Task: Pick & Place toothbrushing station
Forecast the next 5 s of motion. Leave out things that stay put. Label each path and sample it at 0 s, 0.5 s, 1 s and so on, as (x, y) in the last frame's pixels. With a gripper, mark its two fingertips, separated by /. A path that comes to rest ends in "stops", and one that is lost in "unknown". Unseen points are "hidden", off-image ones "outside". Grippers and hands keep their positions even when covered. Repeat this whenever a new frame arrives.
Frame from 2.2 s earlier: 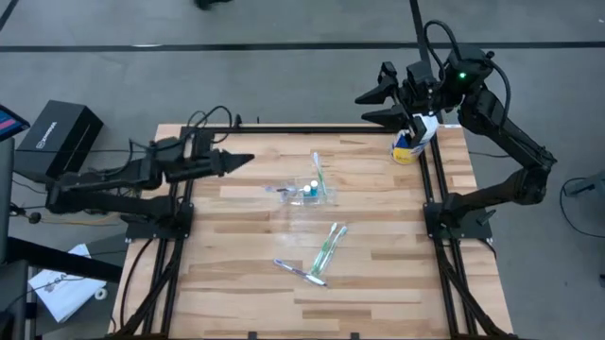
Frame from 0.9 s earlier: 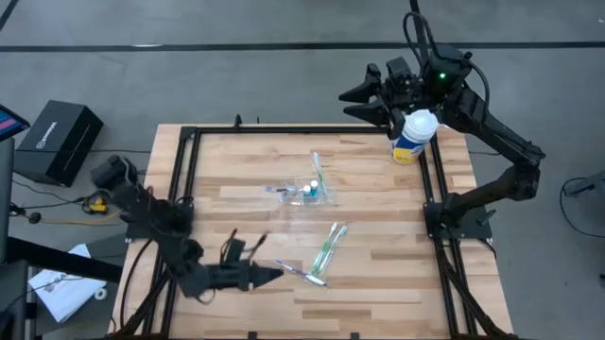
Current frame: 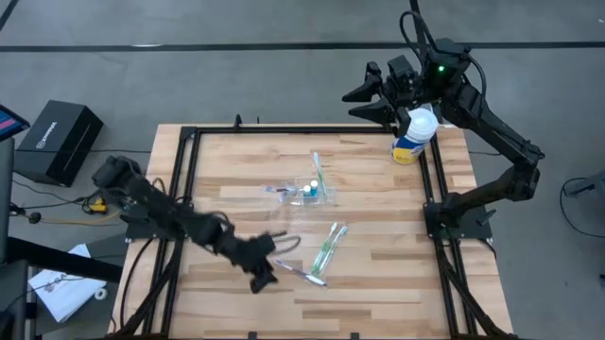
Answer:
purple wrapped toothbrush: (301, 273) (301, 273) (301, 273) (301, 273) (301, 274) (297, 269) (291, 260) (275, 238) (278, 204) (281, 187) (283, 193)
robot's left gripper: (274, 272)/(277, 283) (267, 250)/(265, 263) (276, 254)/(273, 266) (278, 256)/(275, 268) (279, 258)/(277, 265) (275, 268)/(275, 268) (267, 264)/(267, 264) (252, 247)/(252, 247) (261, 213)/(261, 213) (269, 194)/(269, 194) (274, 190)/(274, 190)
robot's right gripper: (348, 111)/(343, 100) (347, 118)/(341, 107) (342, 121)/(336, 110) (341, 121)/(335, 110) (341, 122)/(335, 110) (341, 122)/(335, 110) (342, 119)/(336, 107) (344, 111)/(339, 101) (345, 110)/(340, 103) (344, 112)/(338, 103) (347, 118)/(340, 106)

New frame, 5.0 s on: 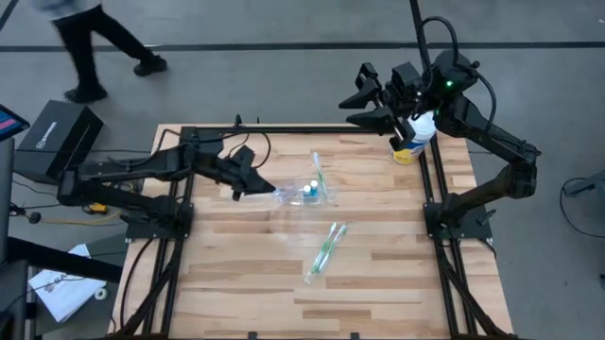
purple wrapped toothbrush: (283, 193) (288, 192) (288, 190) (287, 188) (288, 187) (288, 186) (288, 185) (287, 184) (286, 183) (289, 179) (291, 176)
robot's left gripper: (274, 190)/(274, 190) (282, 186)/(282, 186) (282, 185)/(282, 185) (277, 176)/(277, 176) (274, 175)/(274, 175) (280, 183)/(280, 183) (281, 177)/(281, 177) (283, 174)/(284, 174) (278, 168)/(282, 160) (278, 167)/(284, 157) (260, 95)/(254, 97)
robot's right gripper: (347, 118)/(340, 106) (349, 121)/(342, 109) (351, 118)/(344, 107) (353, 112)/(346, 100) (356, 109)/(348, 98) (355, 109)/(348, 98) (355, 109)/(348, 98) (355, 109)/(348, 98) (358, 108)/(348, 93) (358, 109)/(348, 94) (339, 99)/(333, 88)

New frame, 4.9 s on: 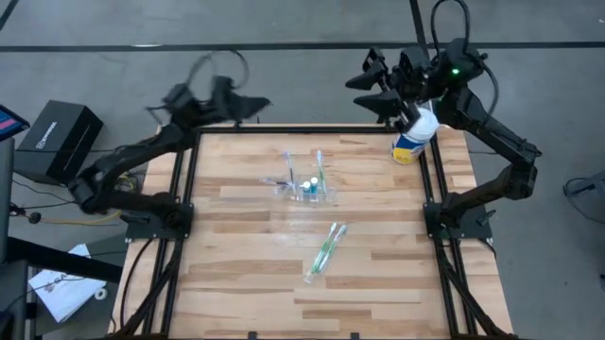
robot's left gripper: (273, 105)/(268, 103) (192, 98)/(183, 111) (198, 126)/(185, 139) (202, 135)/(188, 147) (210, 132)/(197, 143) (216, 133)/(203, 143) (216, 133)/(203, 143) (216, 136)/(203, 146) (217, 136)/(203, 146) (218, 138)/(205, 148) (221, 138)/(208, 147)
robot's right gripper: (353, 100)/(345, 86) (320, 175)/(327, 170) (334, 220)/(346, 221) (331, 229)/(342, 233) (332, 227)/(342, 231) (324, 214)/(333, 219) (326, 222)/(336, 226) stops

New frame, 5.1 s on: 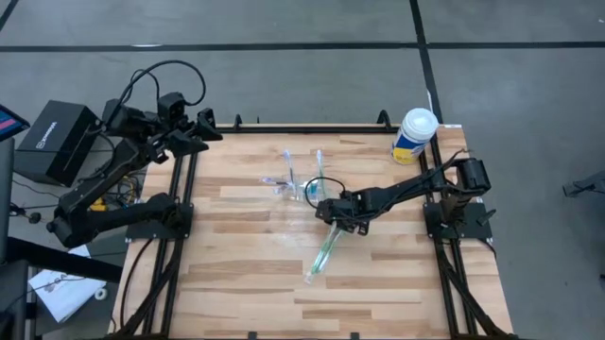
green wrapped toothbrush: (322, 251) (322, 251) (326, 247) (318, 236) (323, 218) (329, 199) (333, 184) (328, 185) (322, 185) (315, 189) (315, 189)
teal wrapped toothbrush: (331, 250) (330, 249) (345, 249) stops
robot's right gripper: (327, 224)/(336, 228) (331, 225)/(337, 228) (334, 224)/(334, 224) (324, 210)/(324, 210) (325, 175)/(325, 175) (342, 143)/(342, 143) (342, 146)/(342, 146) (342, 133)/(342, 133) (329, 147)/(329, 147) (315, 159)/(315, 159) (307, 164)/(313, 163)

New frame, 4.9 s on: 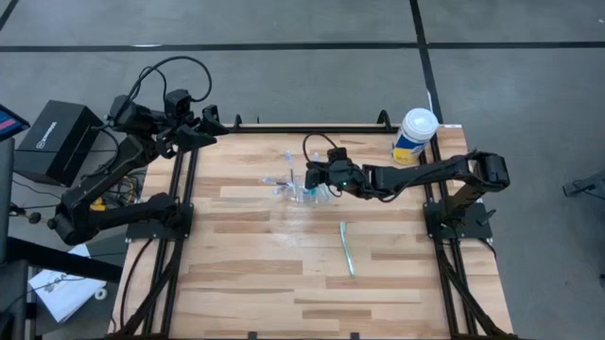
green wrapped toothbrush: (314, 191) (318, 181) stops
teal wrapped toothbrush: (346, 248) (346, 248) (346, 248) (346, 248) (346, 248) (346, 248) (346, 248) (346, 249) (346, 249) (347, 245) (337, 223)
robot's right gripper: (307, 164)/(311, 163) (305, 162)/(315, 158) (326, 189)/(336, 188) (341, 224)/(352, 225) (332, 229)/(343, 229) (337, 226)/(346, 226) (337, 225)/(347, 224) (339, 226)/(348, 226) (342, 226)/(347, 226) (339, 222)/(339, 222) (336, 190)/(336, 190)

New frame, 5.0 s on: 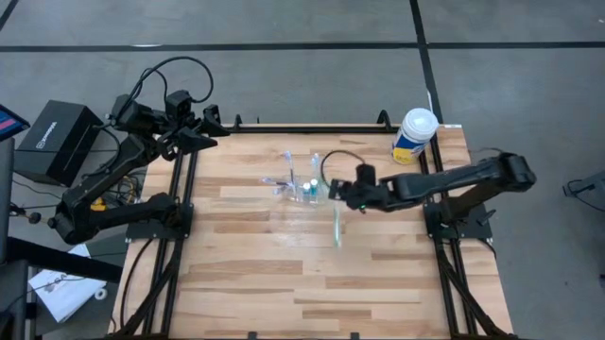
teal wrapped toothbrush: (337, 223) (341, 191) (333, 175) (326, 183) (326, 186) (314, 191) (313, 186) stops
robot's left gripper: (229, 133)/(217, 143) (229, 133)/(218, 142) (229, 133)/(218, 142) (229, 135)/(217, 144) (229, 135)/(217, 144) (229, 135)/(217, 144) (229, 135)/(217, 144) (230, 135)/(219, 143) (216, 111)/(207, 121) (196, 103)/(189, 113) (185, 121)/(181, 134)
robot's right gripper: (336, 190)/(336, 190) (345, 154)/(345, 154) (337, 137)/(338, 137) (327, 143)/(327, 143) (332, 146)/(332, 146) (314, 159)/(314, 159) (309, 157)/(318, 155) (306, 161)/(316, 158) (317, 145)/(326, 140) (338, 165)/(346, 156) (387, 180)/(391, 170)

